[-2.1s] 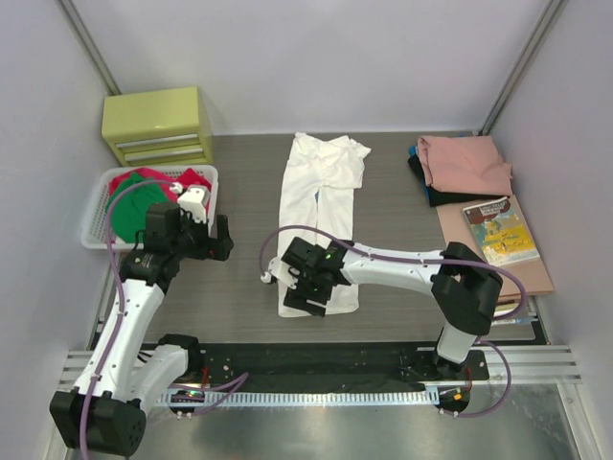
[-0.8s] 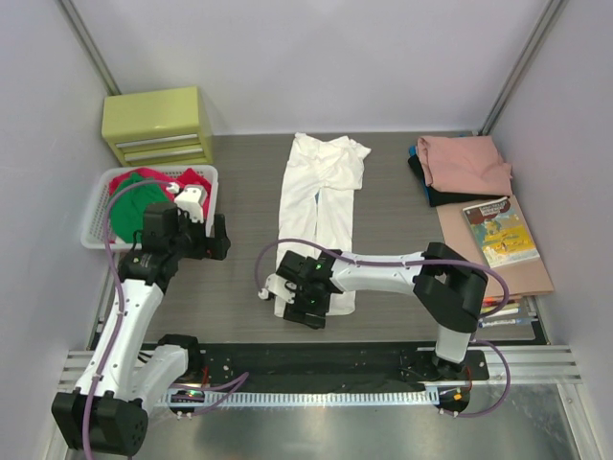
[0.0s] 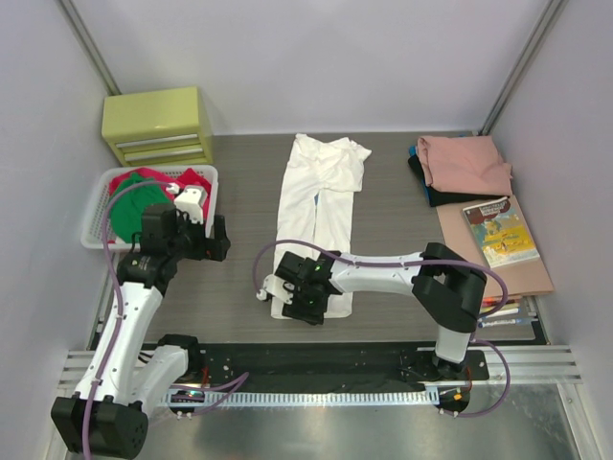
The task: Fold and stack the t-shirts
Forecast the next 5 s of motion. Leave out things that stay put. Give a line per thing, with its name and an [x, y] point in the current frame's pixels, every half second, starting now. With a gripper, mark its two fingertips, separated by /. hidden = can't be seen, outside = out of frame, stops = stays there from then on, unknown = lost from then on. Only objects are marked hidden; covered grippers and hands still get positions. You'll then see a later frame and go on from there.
white t-shirt: [316, 224] [315, 222] [315, 222] [317, 218] [318, 213] [318, 204] [319, 198] stops
robot's left gripper: [197, 238]/[229, 242] [195, 238]/[228, 242] [196, 239]/[228, 243] [196, 240]/[229, 244] [198, 240]/[230, 245] [199, 240]/[231, 245] [199, 240]/[231, 245] [199, 240]/[231, 245] [201, 241]/[232, 246] [202, 241]/[233, 246] [223, 244]/[223, 244]
robot's right gripper: [312, 323]/[314, 309] [308, 313]/[309, 304] [308, 304]/[308, 304] [304, 293]/[304, 293] [308, 272]/[308, 272] [307, 245]/[307, 245] [318, 225]/[318, 225] [314, 210]/[314, 209] [315, 216]/[326, 194] [324, 204]/[338, 184] [351, 209]/[351, 209]

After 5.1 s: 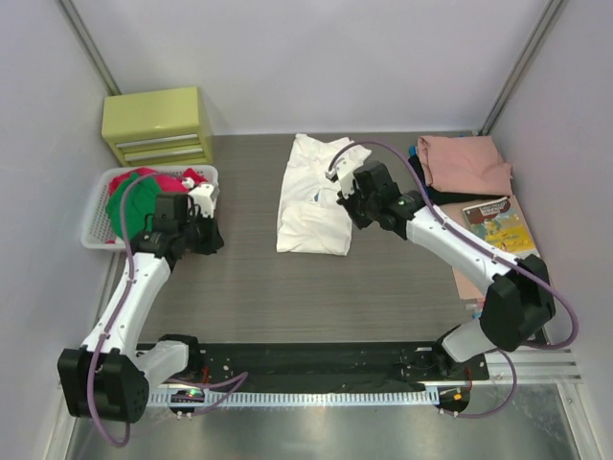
robot's left gripper: [224, 243]/[224, 243] [240, 241]/[240, 241] [280, 231]/[280, 231] [302, 244]/[302, 244] [302, 244]/[302, 244] [290, 222]/[290, 222] [233, 192]/[265, 207] [201, 200]/[236, 212] [202, 203]/[236, 215] [203, 204]/[237, 216] [210, 211]/[242, 224]
robot's right gripper: [352, 214]/[352, 214] [337, 232]/[337, 232] [337, 223]/[337, 223] [339, 230]/[339, 230] [353, 210]/[353, 210] [357, 202]/[357, 202] [323, 234]/[340, 219] [326, 234]/[343, 219] [345, 213]/[364, 200] [353, 205]/[373, 194] [349, 208]/[369, 194]

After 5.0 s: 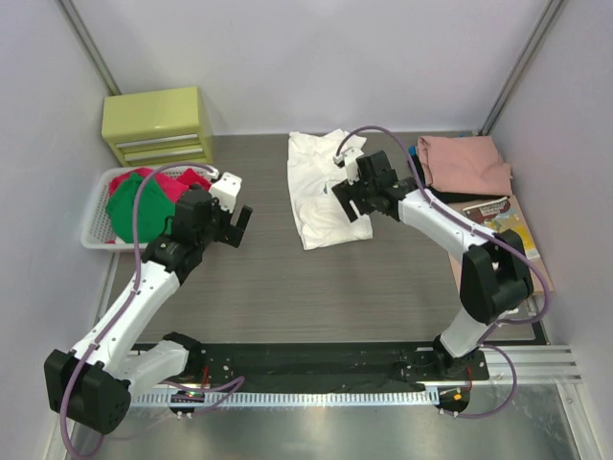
white t-shirt: [329, 189] [329, 189] [329, 189] [329, 189] [329, 189] [328, 190] [326, 194] [321, 192] stops
robot's left gripper: [208, 211]/[241, 224] [272, 231]/[272, 231] [312, 251]/[312, 251] [318, 244]/[318, 244] [315, 233]/[315, 233] [313, 234]/[313, 234] [310, 240]/[310, 240] stops
robot's right gripper: [349, 211]/[370, 196] [359, 202]/[359, 202] [362, 201]/[362, 201] [370, 199]/[370, 199] [372, 198]/[372, 198] [367, 195]/[367, 195] [342, 222]/[342, 222] [353, 235]/[353, 235] [349, 209]/[349, 209] [360, 222]/[360, 222] [362, 218]/[362, 218]

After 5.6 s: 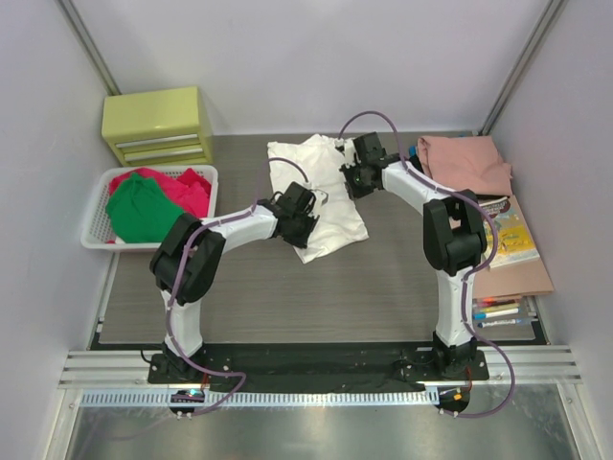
white t-shirt: [317, 195] [316, 194] [316, 193] [318, 195] [321, 198] [325, 201] stops
robot's left gripper: [306, 246]/[306, 246] [306, 246]/[306, 246] [306, 246]/[306, 246] [305, 248]/[305, 248] [303, 250]/[303, 250] [299, 252]/[299, 252] [290, 254]/[290, 254] [298, 241]/[298, 241] [300, 249]/[300, 249] [301, 258]/[301, 258] [295, 255]/[295, 255]
robot's right gripper: [350, 196]/[350, 196] [347, 212]/[347, 212] [346, 198]/[346, 198] [358, 222]/[358, 222] [357, 239]/[357, 239] [365, 231]/[365, 231] [364, 229]/[364, 229] [348, 243]/[348, 243] [350, 245]/[350, 245] [366, 242]/[366, 242] [369, 242]/[369, 242]

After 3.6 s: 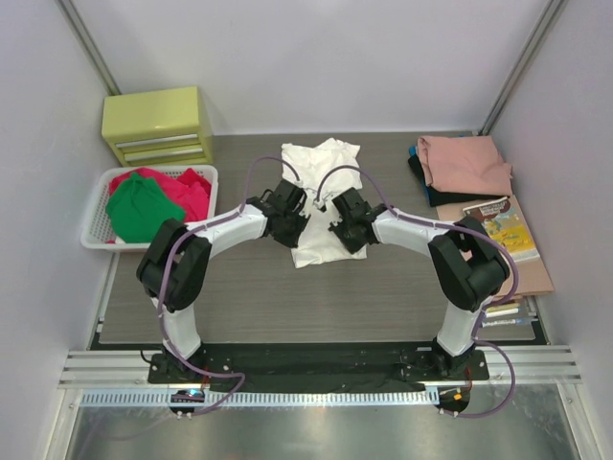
white t-shirt: [325, 201] [326, 202] [328, 203] [329, 203] [329, 203] [329, 203] [328, 207] [320, 215] [316, 230] [312, 241] [312, 241]
robot's left gripper: [298, 246]/[298, 246] [302, 249]/[302, 249] [301, 258]/[301, 258] [287, 247]/[287, 247] [191, 184]/[219, 191] [140, 196]/[176, 196] [141, 201]/[176, 202] [140, 205]/[175, 206] [142, 205]/[177, 206] [153, 209]/[188, 211] [219, 231]/[245, 236]
robot's right gripper: [349, 246]/[349, 246] [352, 245]/[352, 245] [366, 242]/[366, 242] [371, 237]/[371, 237] [357, 231]/[368, 223] [341, 213]/[341, 212] [340, 242]/[340, 242] [311, 261]/[311, 261] [306, 287]/[306, 287] [304, 267]/[311, 244] [339, 252]/[353, 234]

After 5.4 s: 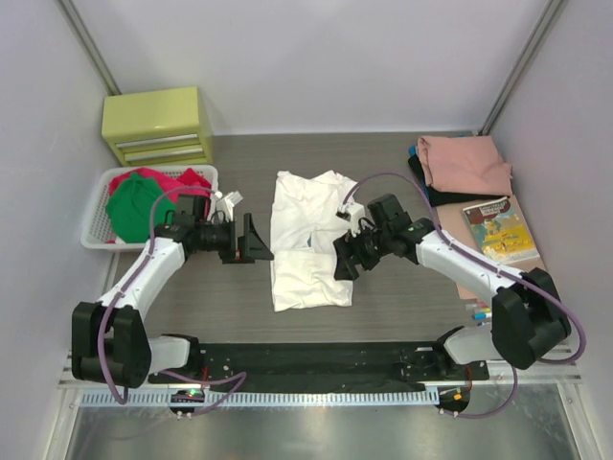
robot's left gripper: [256, 261]/[274, 256] [267, 264]/[285, 259] [266, 261]/[284, 259] [266, 262]/[284, 260] [266, 265]/[284, 263] [264, 272]/[283, 270] [268, 287]/[284, 274] [272, 284]/[287, 268] [275, 283]/[289, 267] [258, 274]/[279, 264] [275, 280]/[295, 268]
robot's right gripper: [335, 277]/[351, 263] [335, 275]/[351, 263] [336, 270]/[352, 258] [344, 260]/[344, 260] [336, 240]/[340, 237] [336, 254]/[356, 237] [339, 277]/[358, 267] [336, 279]/[351, 275] [330, 276]/[343, 275] stops

